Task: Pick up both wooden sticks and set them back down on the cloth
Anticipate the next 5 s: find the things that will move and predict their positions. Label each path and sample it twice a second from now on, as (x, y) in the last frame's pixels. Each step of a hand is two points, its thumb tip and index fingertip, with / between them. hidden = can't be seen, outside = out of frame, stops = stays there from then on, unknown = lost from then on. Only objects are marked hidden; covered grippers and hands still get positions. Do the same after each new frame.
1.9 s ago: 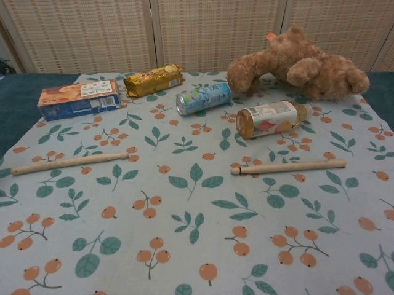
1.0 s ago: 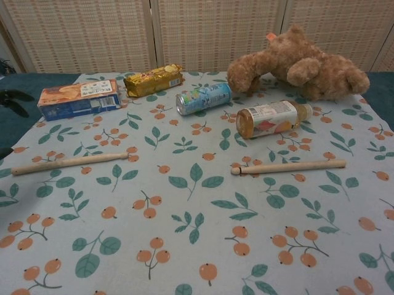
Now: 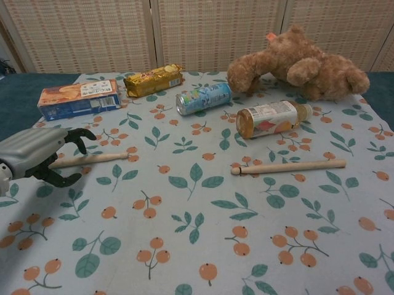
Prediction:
plain wooden drumstick: (70, 163) (68, 167) (58, 167) (52, 165) (47, 138) (39, 119) (28, 108) (26, 105) (25, 105) (25, 101) (33, 40)
wooden drumstick with black ring: (289, 167) (289, 167) (289, 167) (289, 167) (289, 167) (289, 167) (289, 167) (289, 167) (294, 164) (311, 149) (315, 91)
left robot hand: (81, 175)/(96, 139) (73, 170)/(81, 152) (63, 172)/(67, 157) (57, 171)/(58, 158) (50, 145)/(50, 132) (42, 126)/(41, 114) (33, 114)/(32, 102) (31, 112)/(30, 100) (30, 112)/(28, 100) (30, 108)/(28, 95) (40, 48)/(36, 34)
right robot hand: outside outside outside outside outside (332, 169)/(324, 152) (311, 175)/(307, 160) (303, 171)/(302, 160) (308, 168)/(307, 158) (326, 155)/(326, 144) (340, 97)/(341, 85)

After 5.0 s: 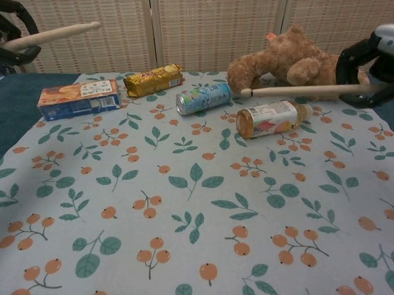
plain wooden drumstick: (33, 40) (79, 10) (81, 0) (83, 0) (86, 0) (98, 0) (104, 5) (101, 10) (62, 95) (57, 141) (71, 169)
wooden drumstick with black ring: (315, 91) hidden (292, 0) (277, 0) (274, 0) (265, 1) (253, 3) (263, 8) (313, 83) (351, 123) (356, 151)
left robot hand: (40, 48)/(36, 34) (84, 18)/(78, 2) (96, 0)/(86, 0) (95, 0)/(86, 0) (105, 0)/(93, 0) (124, 0)/(110, 0) (129, 6)/(114, 0) (118, 17)/(105, 3) (66, 101)/(59, 90) (51, 146)/(47, 137) (63, 165)/(68, 134)
right robot hand: (340, 97)/(341, 85) (326, 0)/(328, 0) (284, 0)/(289, 0) (270, 1)/(278, 0) (268, 4)/(277, 0) (260, 9)/(271, 0) (251, 13)/(264, 0) (263, 18)/(271, 3) (326, 92)/(329, 79) (359, 136)/(353, 127) (370, 145)/(356, 125)

